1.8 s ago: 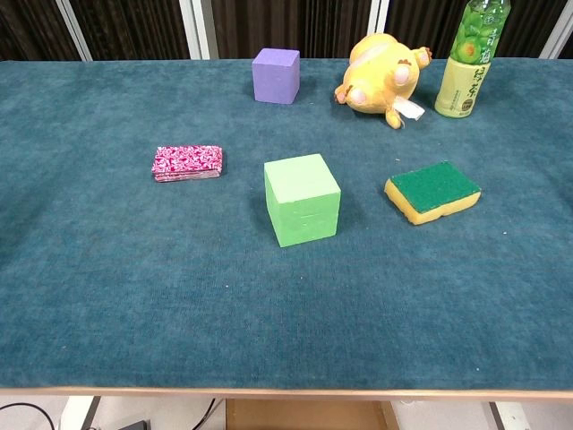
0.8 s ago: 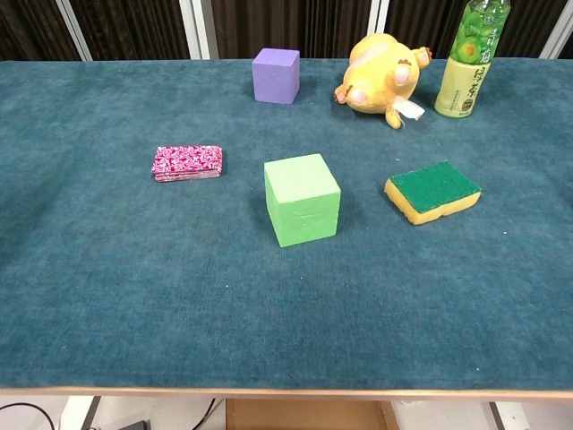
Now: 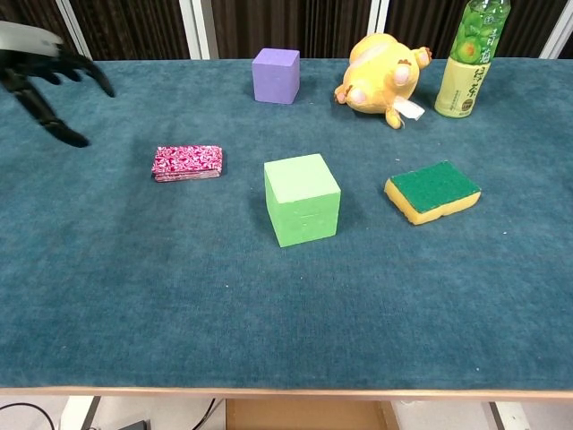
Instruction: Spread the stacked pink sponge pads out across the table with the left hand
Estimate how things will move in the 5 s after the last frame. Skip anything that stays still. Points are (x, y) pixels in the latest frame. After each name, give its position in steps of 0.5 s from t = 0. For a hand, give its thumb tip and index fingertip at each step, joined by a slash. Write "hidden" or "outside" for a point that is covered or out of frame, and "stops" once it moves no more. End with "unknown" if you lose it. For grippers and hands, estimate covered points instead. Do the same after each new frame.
pink patterned sponge pad: (187, 160) (187, 160) (187, 160) (187, 160) (187, 160) (187, 160) (188, 159) (188, 156) (187, 151) (207, 137) (257, 133)
left robot hand: (87, 144)/(113, 96) (162, 168)/(182, 126) (174, 173)/(192, 136) (182, 178)/(198, 144) (183, 179)/(197, 148) (183, 178)/(197, 148) (184, 176)/(197, 147) (184, 174)/(197, 145) (183, 169)/(196, 139) (203, 154)/(216, 125) (253, 151)/(264, 121)

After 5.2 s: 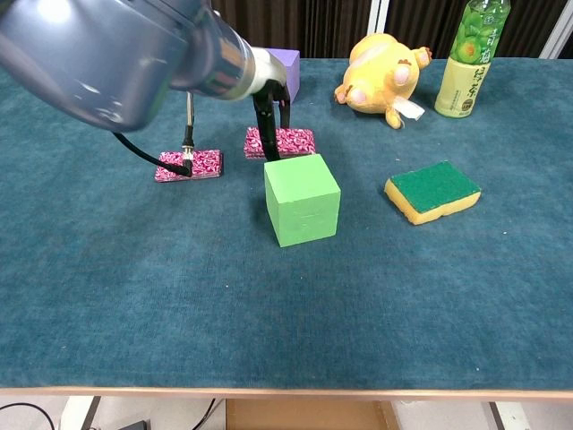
pink patterned sponge pad: (279, 143) (278, 154) (281, 162) (281, 168) stops
left robot hand: (275, 162)/(285, 130) (272, 170)/(283, 142) (273, 176)/(286, 149) (273, 180)/(285, 152) (270, 176)/(285, 147) (232, 160)/(247, 127) (183, 161)/(199, 128) (177, 179)/(194, 147) (181, 181)/(194, 152) stops

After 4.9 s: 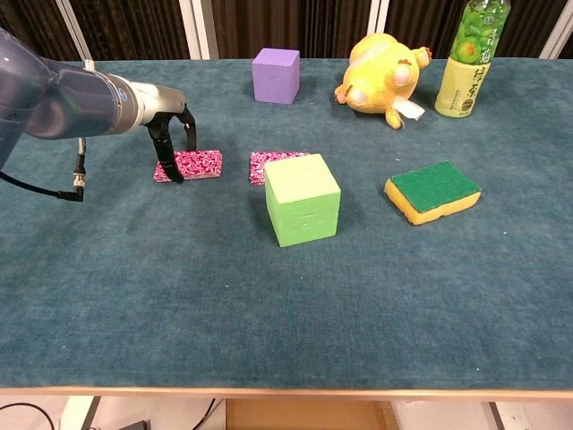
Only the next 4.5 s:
pink patterned sponge pad: (189, 165) (189, 164) (190, 159) (190, 159) (201, 137) (219, 121) (233, 125) (235, 135) stops
left robot hand: (181, 181)/(192, 153) (181, 180)/(192, 152) (182, 173)/(193, 146) (182, 173)/(192, 146) (194, 151)/(205, 126) (212, 135)/(222, 109) (226, 138)/(235, 113) (227, 148)/(236, 118) (231, 138)/(241, 102) (145, 82)/(158, 45)

